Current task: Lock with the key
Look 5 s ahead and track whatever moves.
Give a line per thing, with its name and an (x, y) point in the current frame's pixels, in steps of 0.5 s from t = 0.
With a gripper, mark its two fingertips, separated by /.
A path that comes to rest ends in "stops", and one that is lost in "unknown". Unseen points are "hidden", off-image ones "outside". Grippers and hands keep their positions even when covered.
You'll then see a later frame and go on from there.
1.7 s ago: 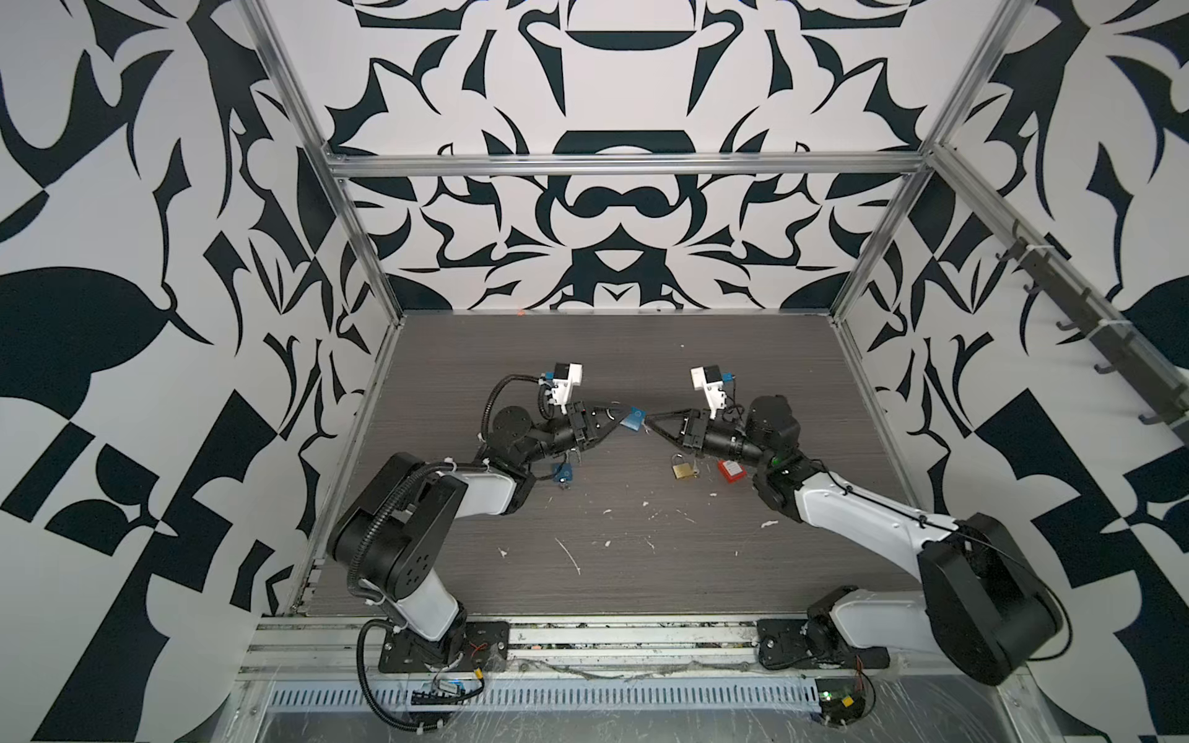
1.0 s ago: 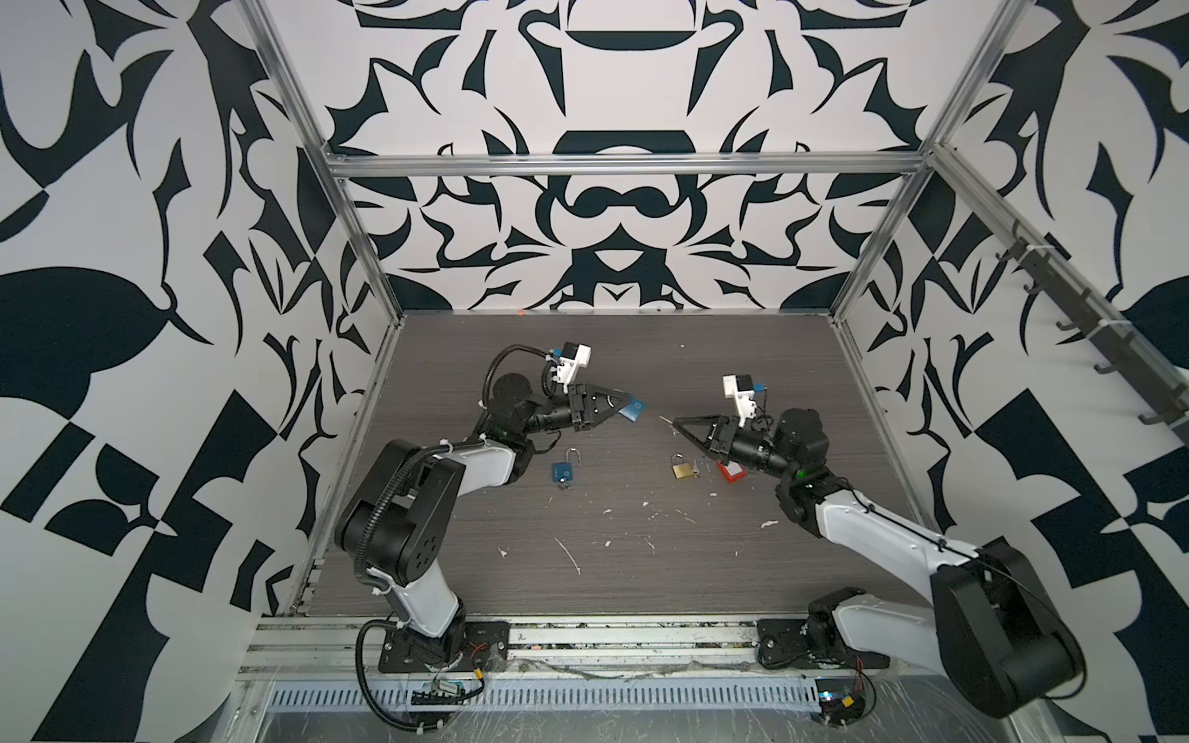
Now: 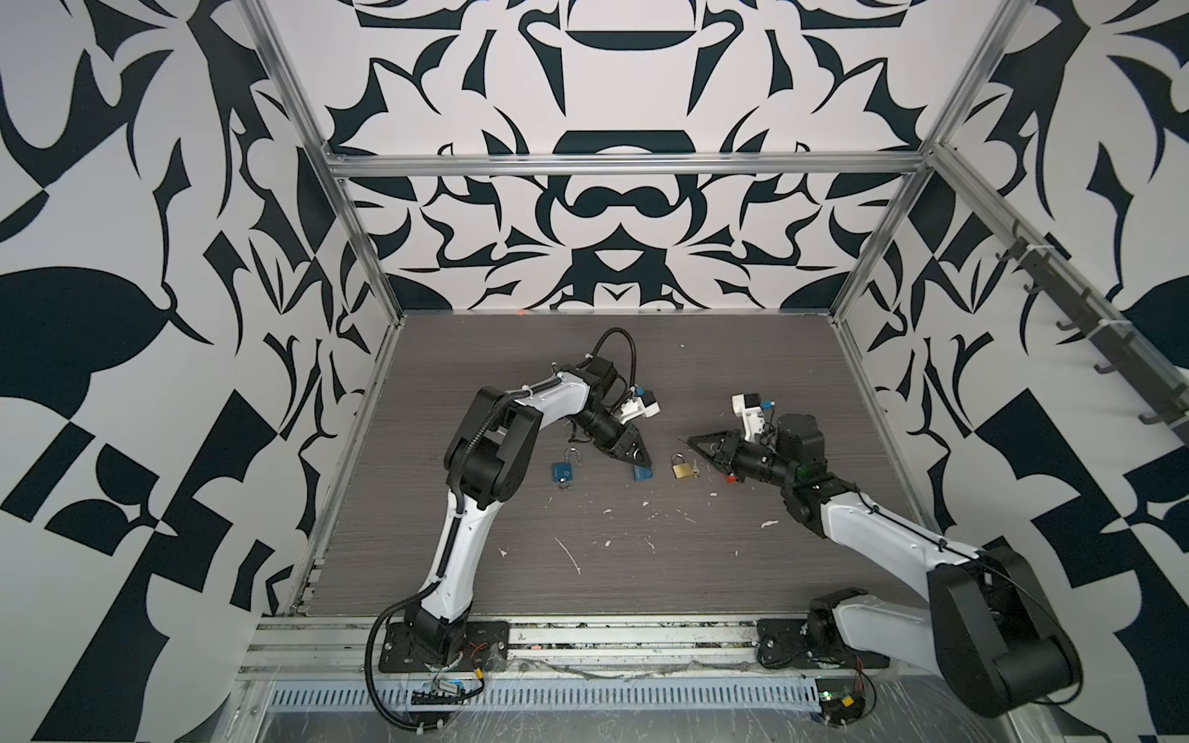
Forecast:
small silver key: (687, 442) (686, 447) (672, 464) (663, 466) (657, 464) stops
robot's left gripper: (646, 464)/(649, 465) (639, 461)/(648, 465) (619, 428)/(637, 439) (572, 410)/(611, 421) (561, 410)/(601, 415) (554, 420)/(595, 426) (560, 448)/(601, 458) (546, 468)/(583, 476) (552, 471)/(579, 476) (560, 468)/(581, 471) (569, 467)/(586, 472)
robot's right gripper: (689, 441)/(689, 442) (688, 447)/(688, 447) (677, 467)/(677, 467) (668, 462)/(668, 462) (655, 460)/(657, 462) (661, 458)/(669, 463) (671, 448)/(681, 451) (671, 456)/(682, 459) stops

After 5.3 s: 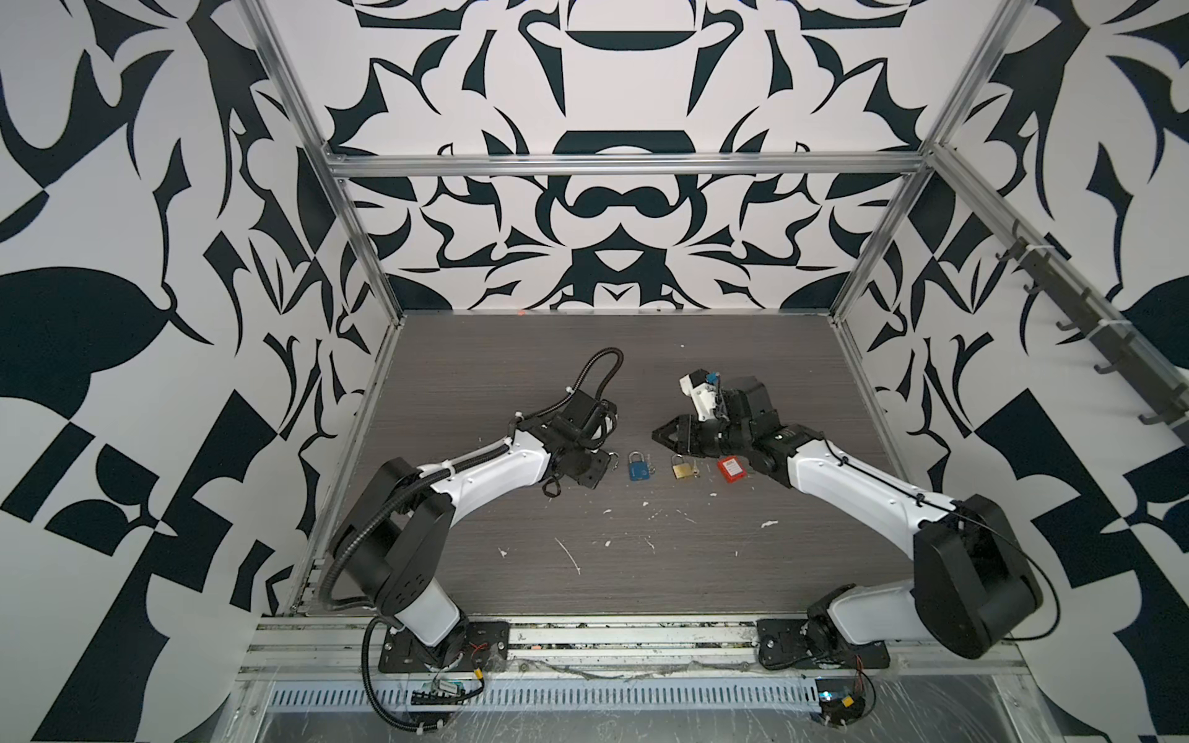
blue padlock: hidden hidden (625, 470) (626, 472) (628, 474) (626, 472) (625, 470) (633, 459) (637, 435) stops
small silver key: hidden hidden hidden hidden hidden hidden hidden (619, 463) (619, 443) stops
robot's left gripper: (586, 460)/(602, 470) (610, 452)/(623, 465) (614, 462)/(626, 474) (618, 467)/(630, 480) (618, 466)/(630, 479) (615, 464)/(627, 477) (616, 462)/(628, 475) (600, 439)/(627, 462) (604, 434)/(631, 451) (619, 428)/(639, 441) (628, 433)/(637, 438)
robot's right gripper: (652, 436)/(660, 437) (646, 455)/(655, 457) (643, 455)/(649, 457) (637, 464)/(638, 464) (636, 464)/(638, 465) (635, 465)/(640, 467) (635, 468)/(637, 469) (638, 460)/(639, 460) (647, 425)/(648, 426) stops

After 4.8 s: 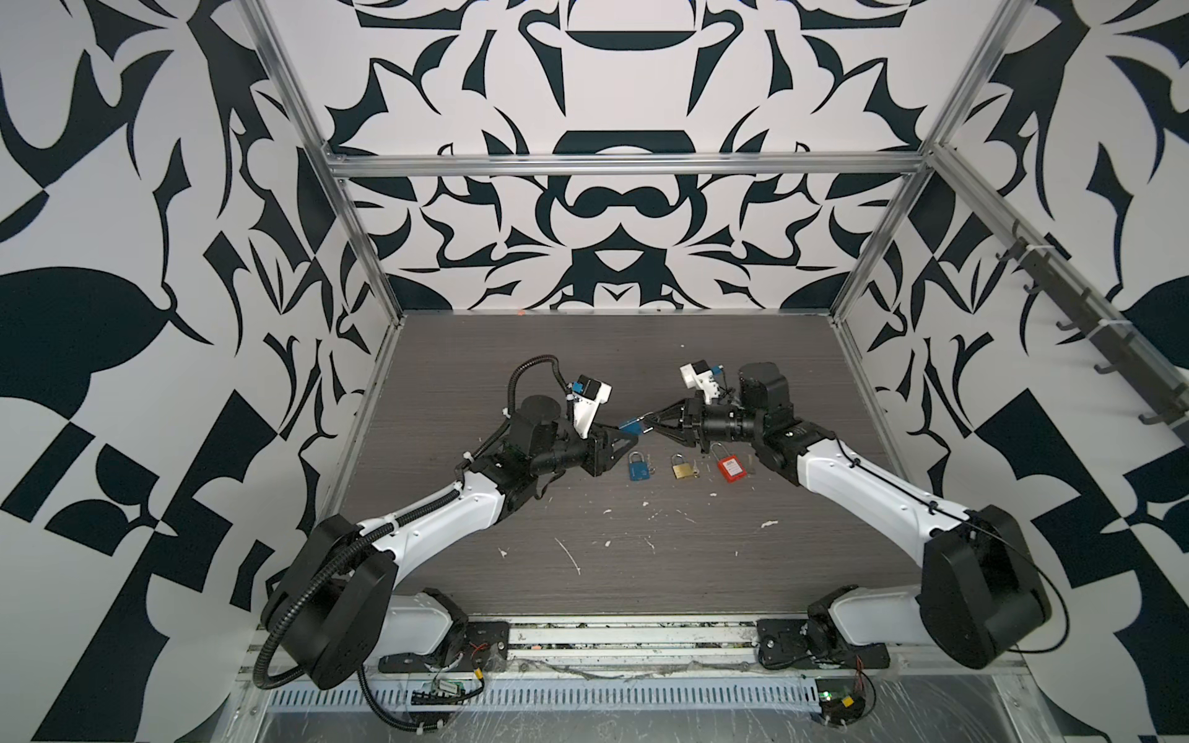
robot's right gripper: (645, 421)/(645, 422) (645, 418)/(646, 420) (646, 424)/(650, 431) (667, 422)/(669, 427) (669, 423)/(671, 426) (670, 424)/(671, 426) (664, 421)/(665, 423) (655, 421)/(655, 423) (652, 420)/(652, 420) stops

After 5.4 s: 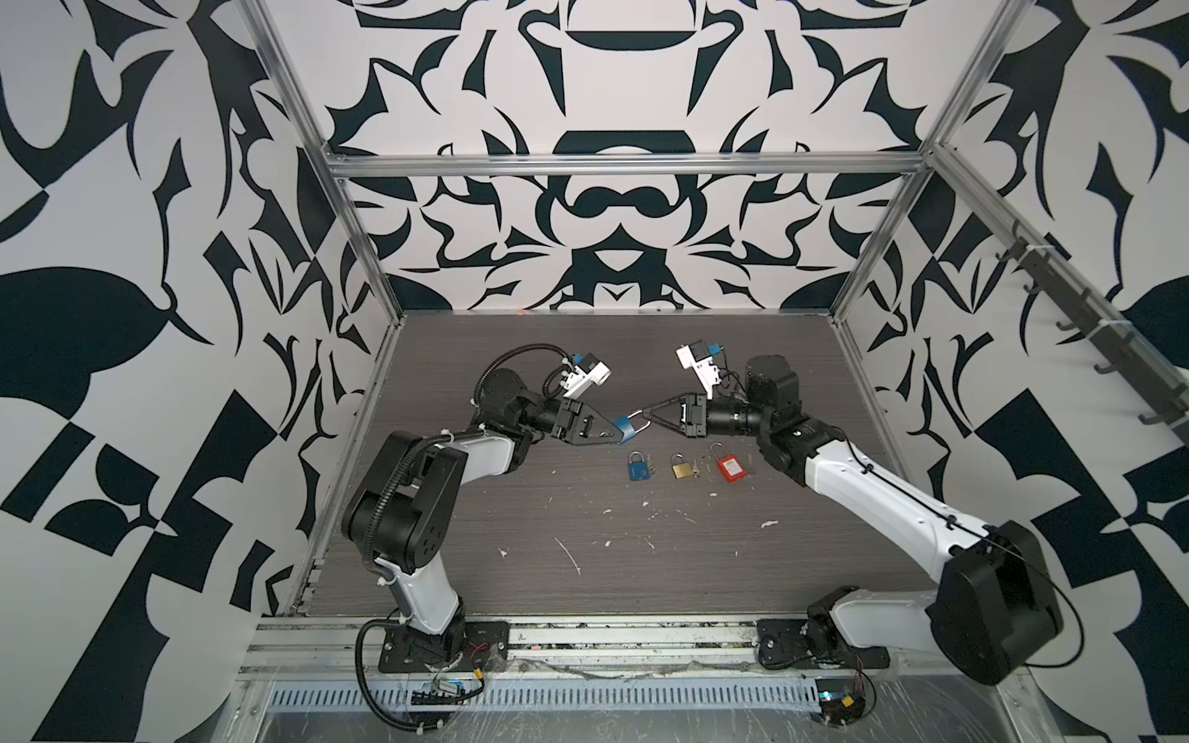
blue padlock: (632, 425) (621, 427) (624, 414) (626, 412) (627, 412) (628, 411) (630, 404) (629, 399) (622, 413) (625, 422) (618, 433)
small silver key: (611, 433) (602, 414) (606, 403) (607, 401) (609, 401) (610, 400) (614, 396) (612, 393) (602, 406) (605, 415) (597, 426)
robot's left gripper: (624, 437)/(622, 437) (616, 424)/(615, 423) (617, 411)/(617, 409) (618, 408)/(618, 407) (621, 410)/(621, 408) (623, 409)/(623, 407) (627, 404)/(627, 402) (628, 397)/(629, 395) (582, 404)/(583, 396) (581, 420)/(582, 415) (602, 420)/(602, 418)
robot's right gripper: (641, 415)/(641, 415) (634, 441)/(634, 441) (630, 435)/(632, 436) (638, 422)/(641, 424) (636, 419)/(636, 419) (636, 417)/(637, 417) (638, 410)/(638, 411) (631, 400)/(632, 400) (633, 417)/(634, 417) (635, 423)/(635, 423) (625, 434)/(626, 435)

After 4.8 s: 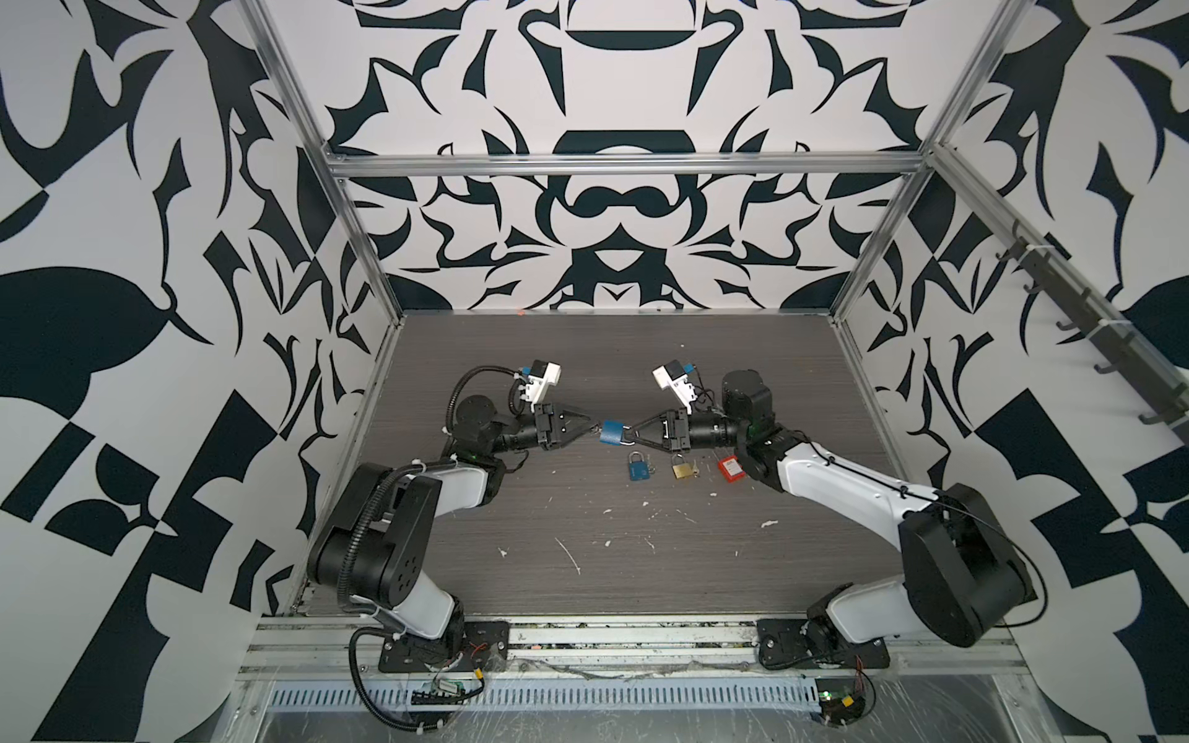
blue padlock: (617, 433) (619, 433) (619, 431) (619, 430) (604, 449) (583, 465) (575, 465) (576, 466) hidden hidden hidden
small silver key: (596, 427) (598, 425) (597, 423) (575, 418) (562, 421) (557, 431) (559, 442) (576, 453) (599, 465) stops
robot's left gripper: (598, 420)/(598, 417) (602, 420)/(602, 418) (602, 419)/(602, 419) (574, 410)/(574, 410) (554, 419)/(554, 419) (551, 430)/(551, 429) (552, 440)/(552, 440) (577, 460)/(577, 459) (591, 461)/(592, 460) (595, 464)/(602, 458) (579, 455)/(599, 436)
robot's right gripper: (626, 434)/(627, 434) (626, 433)/(627, 434) (627, 431)/(628, 431) (635, 426)/(635, 427) (604, 439)/(605, 440) (585, 476)/(586, 475) (579, 460)/(585, 456) (577, 414)/(589, 409) (606, 397)/(621, 391) (623, 417)/(638, 411) (636, 426)/(651, 421)

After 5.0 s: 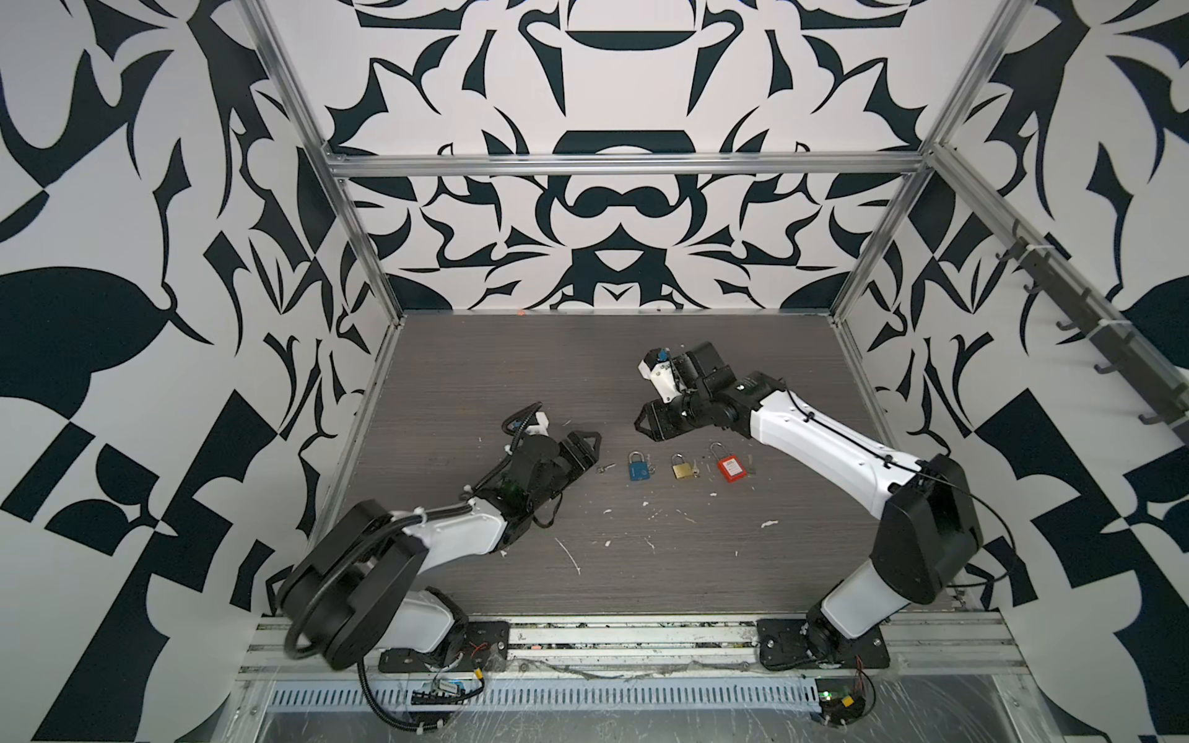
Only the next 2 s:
robot's left gripper: (579, 455)/(599, 436) (462, 408)/(514, 394) (414, 459)/(460, 444) (445, 416)/(490, 412) (448, 421)/(492, 417)
robot's right gripper: (636, 426)/(651, 421) (675, 442)/(714, 430) (686, 443)/(731, 431) (766, 429)/(816, 434) (749, 431)/(795, 431)

